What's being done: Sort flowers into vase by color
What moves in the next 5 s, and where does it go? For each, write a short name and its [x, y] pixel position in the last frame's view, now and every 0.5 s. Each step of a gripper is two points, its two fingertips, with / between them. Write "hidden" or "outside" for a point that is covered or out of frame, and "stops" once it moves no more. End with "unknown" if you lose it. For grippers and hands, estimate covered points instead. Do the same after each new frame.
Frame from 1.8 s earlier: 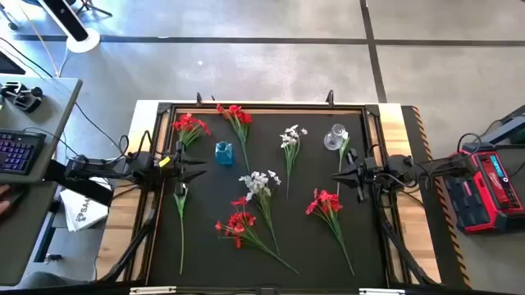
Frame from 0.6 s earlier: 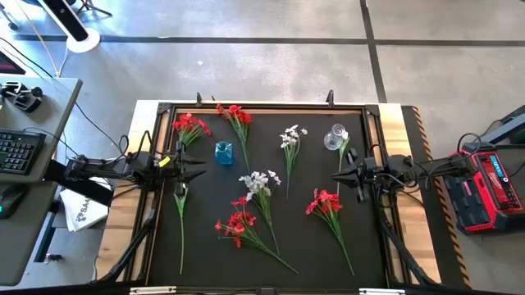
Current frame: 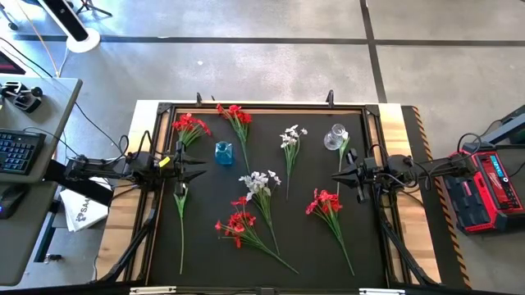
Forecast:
red flower bunch: [185, 138] [185, 138] [185, 138] [185, 138] [185, 138] [185, 138] [185, 138] [185, 138] [189, 118] [199, 96] [208, 106]
left gripper: [207, 162]/[207, 171] [207, 162]/[207, 171] [193, 138]/[195, 145] [195, 141]/[200, 156] [180, 140]/[199, 150] [176, 143]/[198, 150] [178, 143]/[192, 148] [180, 144]/[187, 147] [185, 127]/[190, 130] [199, 108]/[203, 111] [212, 119]/[215, 122]

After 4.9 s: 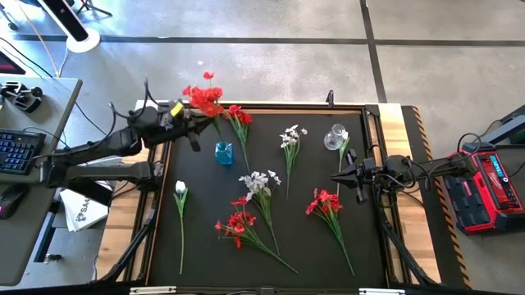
red flower bunch: [207, 105] [212, 111] [214, 119] [217, 124] [222, 125] stops
left gripper: [212, 118]/[214, 120] [216, 123]/[218, 126] [214, 128]/[217, 134] [206, 127]/[212, 138] [202, 132]/[210, 143] [204, 144]/[211, 153] [217, 161]/[221, 172] [217, 162]/[221, 173] [218, 164]/[222, 174] [221, 166]/[225, 177] [222, 167]/[226, 178]
right gripper: [331, 176]/[331, 178] [331, 176]/[331, 178] [331, 176]/[331, 178] [331, 176]/[331, 178] [331, 176]/[331, 178] [331, 176]/[331, 178] [331, 176]/[331, 178] [317, 172]/[317, 175] [303, 169]/[303, 171] [295, 164]/[288, 173] [293, 160]/[283, 165]

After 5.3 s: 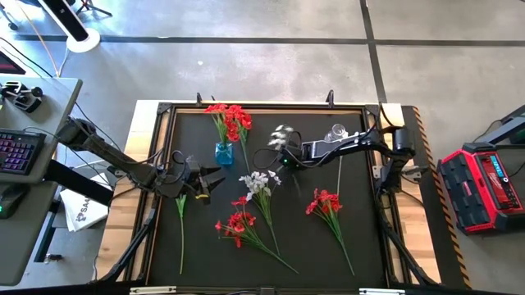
white flower bunch: [286, 151] [289, 136] [336, 113] [343, 102] [342, 100] [339, 108] stops
left gripper: [222, 167]/[226, 178] [222, 167]/[226, 178] [222, 167]/[226, 178] [222, 167]/[226, 178] [222, 167]/[226, 178] [222, 167]/[226, 178] [222, 167]/[226, 178] [222, 167]/[226, 178] [222, 167]/[226, 178] [222, 167]/[226, 178] [229, 174]/[231, 188]
right gripper: [291, 160]/[286, 162] [299, 145]/[296, 148] [332, 122]/[329, 125] [340, 111]/[336, 113] [342, 109]/[338, 111] [345, 114]/[334, 123] [344, 133]/[332, 142] [341, 145]/[331, 154] [339, 151]/[330, 161] [336, 156]/[328, 167] [338, 166]/[330, 180]

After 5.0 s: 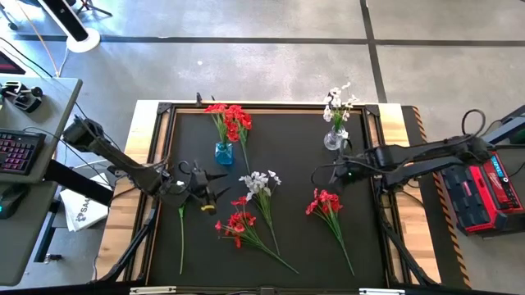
red flower bunch: [330, 219] [330, 219] [330, 219] [317, 218] [304, 218] [293, 207] [301, 199] [295, 198] [283, 193] [262, 182] [241, 170]
left gripper: [229, 174]/[231, 188] [234, 179]/[235, 193] [235, 179]/[236, 193] [235, 179]/[236, 193] [235, 179]/[236, 193] [239, 185]/[240, 195] [255, 193]/[255, 197] [278, 193]/[278, 199] [280, 190]/[281, 199] [258, 185]/[258, 191] [235, 180]/[236, 184]
right gripper: [338, 166]/[330, 180] [338, 193]/[330, 213] [338, 215]/[323, 225] [326, 216]/[317, 224] [315, 218]/[311, 223] [297, 210]/[295, 213] [294, 202]/[294, 205] [289, 198]/[289, 201] [290, 196]/[291, 201] [296, 193]/[299, 205] [302, 190]/[308, 208]

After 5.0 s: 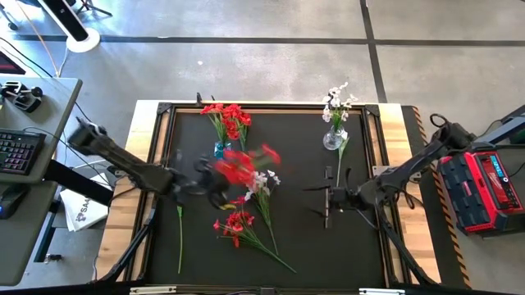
red flower bunch: [241, 170] [196, 137] [201, 126] [208, 134] [207, 134] [207, 131] stops
left gripper: [235, 180]/[236, 184] [211, 145]/[213, 147] [212, 135]/[215, 138] [215, 143]/[217, 145] [200, 133]/[209, 148] [194, 124]/[203, 141] [198, 117]/[204, 136] [210, 149]/[213, 168] [199, 202]/[210, 213] [176, 227]/[194, 228] [175, 222]/[186, 224]
right gripper: [302, 190]/[308, 208] [291, 196]/[299, 211] [289, 195]/[295, 211] [289, 195]/[295, 211] [289, 195]/[295, 211] [288, 195]/[294, 210] [287, 195]/[290, 209] [290, 190]/[289, 205] [294, 182]/[290, 198] stops

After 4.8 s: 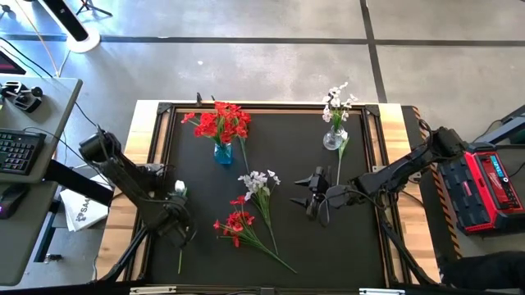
white tulip: [180, 216] [181, 211] [192, 202] [220, 199] [243, 204] [252, 202] [261, 200] [308, 161] [361, 117] [364, 106] [352, 105]
red flower bunch: [247, 233] [247, 231] [248, 229] [249, 230] [253, 233] [256, 234] [259, 236] stops
left gripper: [175, 225]/[188, 226] [175, 219]/[183, 221] [189, 207]/[192, 210] [222, 198]/[223, 201] [244, 200]/[244, 204] [250, 195]/[250, 200] [256, 189]/[256, 197] [247, 182]/[244, 199] [236, 175]/[231, 202] stops
right gripper: [294, 182]/[290, 199] [294, 183]/[290, 200] [297, 195]/[295, 212] [292, 209]/[295, 227] [275, 203]/[279, 220] [269, 198]/[271, 209] [263, 194]/[263, 198] [308, 157]/[307, 160] [361, 116]/[358, 119] [366, 104]/[363, 107] [355, 102]/[351, 107]

